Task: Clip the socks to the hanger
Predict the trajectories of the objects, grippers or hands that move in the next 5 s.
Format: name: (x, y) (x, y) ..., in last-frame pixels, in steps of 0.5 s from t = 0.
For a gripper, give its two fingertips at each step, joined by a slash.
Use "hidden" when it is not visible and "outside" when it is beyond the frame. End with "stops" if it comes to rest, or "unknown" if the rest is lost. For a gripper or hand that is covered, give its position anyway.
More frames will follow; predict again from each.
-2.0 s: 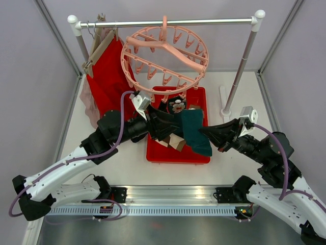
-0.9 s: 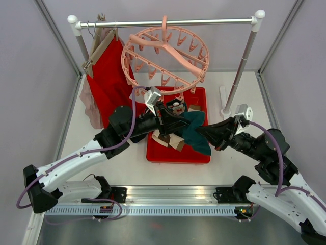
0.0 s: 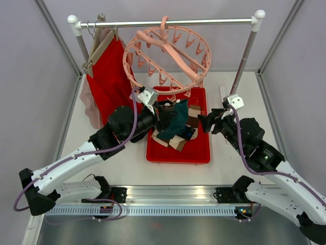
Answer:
robot's left gripper: (177, 112)/(177, 112) (172, 108)/(172, 108) (168, 108)/(168, 108) (168, 107)/(168, 107) (167, 107)/(167, 107) (168, 111)/(168, 111) (170, 111)/(170, 111) (173, 111)/(173, 111) (175, 111)/(175, 111) stops
robot's right gripper: (198, 115)/(211, 109) (195, 98)/(208, 92) (184, 102)/(195, 93) (182, 98)/(192, 89) (184, 91)/(185, 90) stops

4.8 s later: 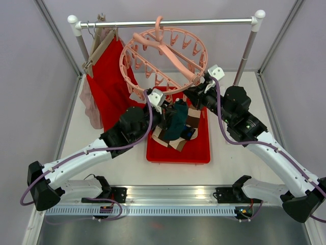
teal sock: (176, 120) (178, 119) (178, 118) (176, 117) (174, 118) (175, 119) (177, 119) (181, 117) (182, 120) stops
robot's left gripper: (176, 110)/(176, 110) (176, 109)/(176, 109) (176, 107)/(176, 107) (177, 106)/(177, 106) (177, 103)/(177, 103) (178, 106)/(178, 106) (181, 107)/(181, 107) (182, 106)/(182, 106) (186, 108)/(186, 108) (186, 108)/(186, 108) (186, 105)/(186, 105)

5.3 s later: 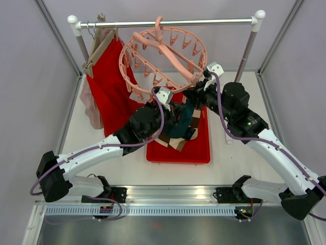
pink round clip hanger: (163, 60) (165, 60) (162, 60) (160, 61) (159, 62) (156, 64) (157, 62) (161, 59) (162, 58) (164, 58) (167, 61)
teal sock: (181, 121) (180, 121) (177, 120) (163, 120) (147, 119) (140, 117) (139, 112) (141, 108) (142, 106) stops
robot's left gripper: (185, 104)/(185, 104) (185, 104)/(185, 104) (184, 103)/(184, 103) (163, 102)/(163, 102) (145, 102)/(145, 102) (133, 95)/(133, 95) (128, 91)/(128, 91) (135, 90)/(135, 90) (135, 87)/(135, 87) (135, 83)/(135, 83) (133, 83)/(133, 83)
robot's right gripper: (185, 91)/(186, 90) (185, 91)/(186, 90) (181, 96)/(191, 89) (190, 101)/(201, 94) (195, 109)/(206, 104) (196, 112)/(208, 108) (191, 123)/(202, 121) (187, 133)/(196, 132) (187, 136)/(197, 136) (185, 134)/(193, 136) (189, 135)/(189, 135)

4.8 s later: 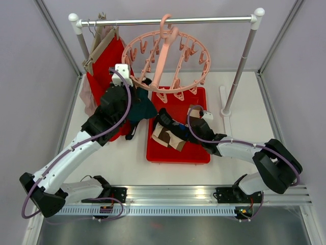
pink round clip hanger: (166, 60) (168, 62) (174, 59) (170, 60) (169, 59) (169, 59) (169, 59) stops
teal sock: (143, 104) (144, 106) (162, 115) (166, 118) (169, 117) (171, 115) (170, 116) (166, 116) (162, 116) (159, 115) (158, 115)
black sock with blue and white marks: (175, 125) (177, 122) (190, 121) (195, 128) (197, 130) (196, 131) (194, 128) (186, 123) (179, 119) (177, 118) (177, 118)
brown and beige striped sock: (185, 129) (186, 129) (188, 131) (191, 133) stops
brown and beige striped sock: (164, 135) (164, 135) (170, 141) (172, 143) (172, 144) stops
dark sock with cartoon pattern: hidden hidden (147, 107) (148, 110) (153, 112) (158, 112) (155, 112) (150, 110) (145, 108) (141, 105) (140, 105)
robot's left gripper: (134, 83)/(134, 83) (135, 85)/(135, 85) (142, 94)/(143, 94) (156, 109)/(160, 114) (189, 126)/(193, 133) (194, 118)/(199, 125) (197, 119)/(197, 119) (183, 110)/(183, 110) (174, 110)/(174, 110) (170, 109)/(170, 109) (168, 109)/(168, 109)
robot's right gripper: (188, 135)/(190, 136) (189, 127)/(189, 127) (195, 118)/(195, 118) (200, 113)/(200, 113) (197, 115)/(197, 115) (196, 116)/(196, 116) (195, 114)/(204, 110) (201, 99)/(213, 95) (195, 97)/(207, 92) (190, 95)/(201, 89) (185, 95)/(196, 88)

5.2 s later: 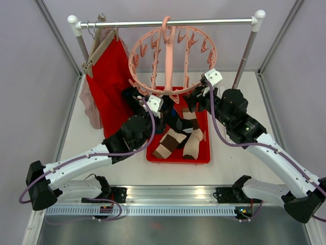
pink round clip hanger: (172, 59) (171, 59) (170, 58) (171, 58) (171, 58) (171, 58) (172, 59) (166, 66) (163, 68) (163, 62) (165, 61)
teal sock: (158, 115) (157, 115) (156, 114) (156, 114) (156, 114) (157, 114) (159, 115) (145, 117) (130, 111) (132, 110) (135, 111)
black sock with blue and white marks: (177, 118) (180, 123) (182, 127) (186, 128) (187, 123) (187, 121) (186, 120) (162, 120) (135, 124) (138, 126) (142, 124)
dark sock with cartoon pattern: (140, 105) (140, 104) (140, 104) (140, 104) (140, 104) (141, 104) (143, 106) (128, 102) hidden (123, 92) (125, 93)
robot's left gripper: (168, 109)/(168, 109) (169, 111)/(169, 111) (179, 122)/(179, 122) (182, 119)/(182, 119) (183, 113)/(183, 113) (185, 109)/(185, 109) (183, 107)/(183, 107) (153, 96)/(153, 96) (134, 92)/(134, 92) (135, 96)/(135, 96) (140, 95)/(140, 95)
robot's right gripper: (183, 95)/(195, 88) (187, 90)/(191, 88) (188, 89)/(190, 88) (188, 89)/(190, 88) (188, 89)/(191, 88) (188, 89)/(191, 88) (185, 92)/(195, 86) (194, 94)/(206, 87) (191, 104)/(203, 97) (186, 116)/(197, 112) (182, 122)/(192, 119)

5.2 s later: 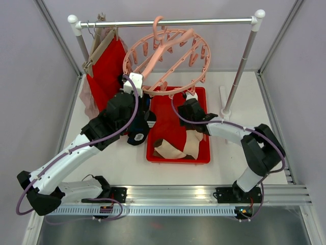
black sock with blue and white marks: (143, 123) (143, 123) (143, 122) (144, 122) (147, 123) (151, 126) stops
brown and beige striped sock: (192, 134) (192, 133) (194, 134) (197, 133) (199, 132) (195, 142) (195, 152) (194, 152) (193, 150) (192, 146) (192, 132)
robot's left gripper: (142, 95)/(142, 95) (145, 96)/(145, 96) (146, 96)/(146, 96) (148, 96)/(148, 96) (148, 102)/(153, 104) (157, 113)/(162, 120) (172, 120)/(174, 132) (182, 118)/(183, 130) (189, 124)/(188, 136) (192, 131)/(192, 131) (189, 117)/(189, 117)
robot's right gripper: (182, 120)/(192, 118) (181, 115)/(189, 114) (187, 115)/(187, 115) (191, 120)/(191, 120) (202, 117)/(202, 117) (195, 130)/(195, 130) (198, 138)/(198, 138) (197, 137)/(197, 137) (195, 135)/(195, 135) (193, 133)/(193, 133) (201, 107)/(212, 102)

